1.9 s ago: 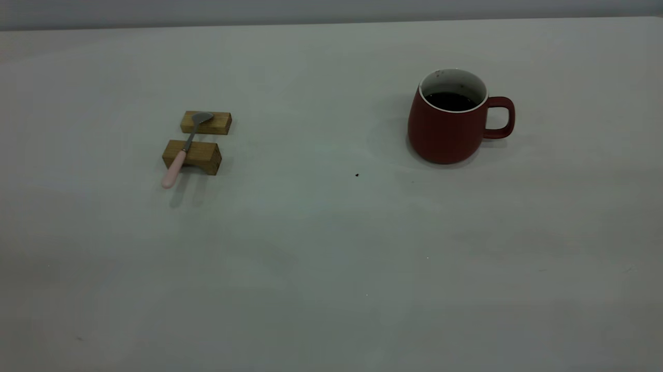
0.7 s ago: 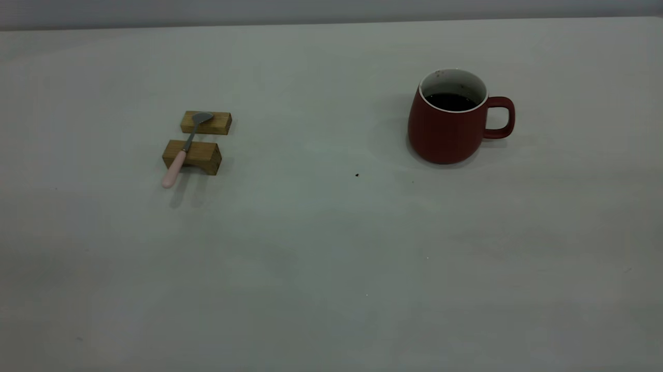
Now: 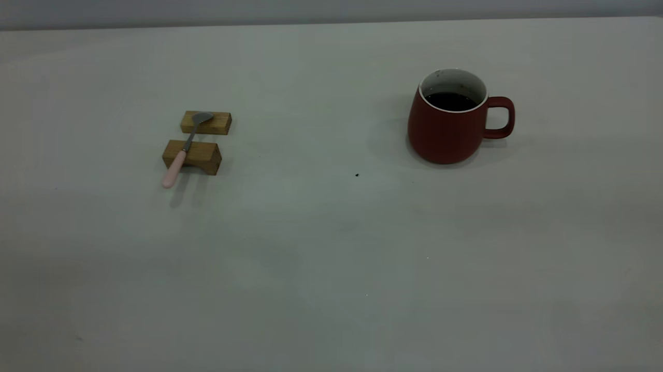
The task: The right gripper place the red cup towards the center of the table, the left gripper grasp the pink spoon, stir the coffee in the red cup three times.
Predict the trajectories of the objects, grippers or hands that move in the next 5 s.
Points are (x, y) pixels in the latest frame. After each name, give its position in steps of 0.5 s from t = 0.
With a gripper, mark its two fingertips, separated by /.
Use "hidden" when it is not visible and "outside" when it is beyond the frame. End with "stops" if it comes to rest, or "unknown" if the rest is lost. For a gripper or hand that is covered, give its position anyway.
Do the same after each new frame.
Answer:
red cup of coffee: (454, 116) (454, 116) (454, 116) (454, 116) (452, 116) (410, 115) (368, 115) (334, 115) stops
robot's right gripper: outside outside (577, 42)/(598, 7) (520, 101)/(524, 67) (509, 121)/(514, 91) (470, 132)/(473, 102) (404, 131)/(408, 99) (363, 123)/(367, 91) (379, 14)/(401, 18) outside outside

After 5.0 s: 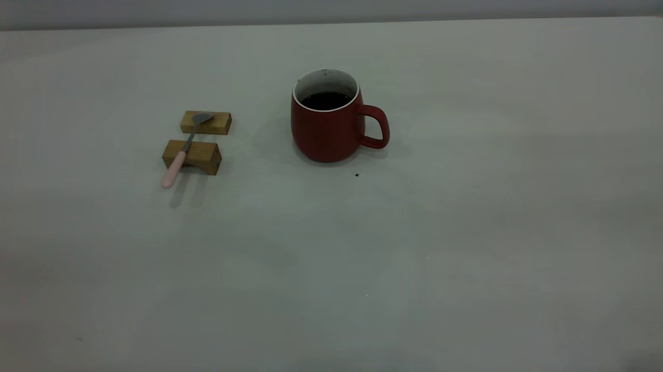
robot's left gripper: outside outside outside outside outside outside outside/(30, 109) (116, 132)/(158, 128) (129, 148)/(168, 147) (150, 161)/(188, 161) (155, 185)/(190, 185)

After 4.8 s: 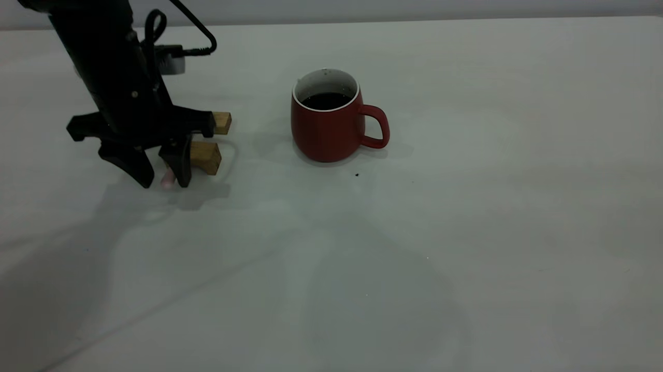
pink-handled spoon: (185, 150) (182, 137) (217, 73) (284, 29) (335, 12) (338, 46) (333, 57) (343, 57) (347, 63) (340, 64) (344, 76)
robot's left gripper: (150, 181)/(188, 181) (169, 183)/(183, 183) (219, 109)/(232, 102) outside outside outside (345, 28)/(339, 24) (375, 30)/(368, 26) (355, 57)/(351, 53) (376, 36)/(370, 31) (375, 58)/(371, 52)

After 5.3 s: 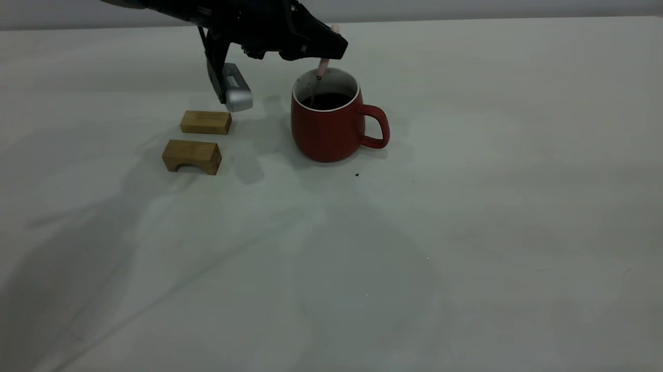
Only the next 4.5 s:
pink-handled spoon: (319, 79) (324, 74) (331, 82) (345, 86) stops
robot's left gripper: (347, 53)/(342, 49) (350, 47)/(345, 43) (350, 55)/(344, 49) (342, 68)/(340, 46) outside outside outside outside outside outside

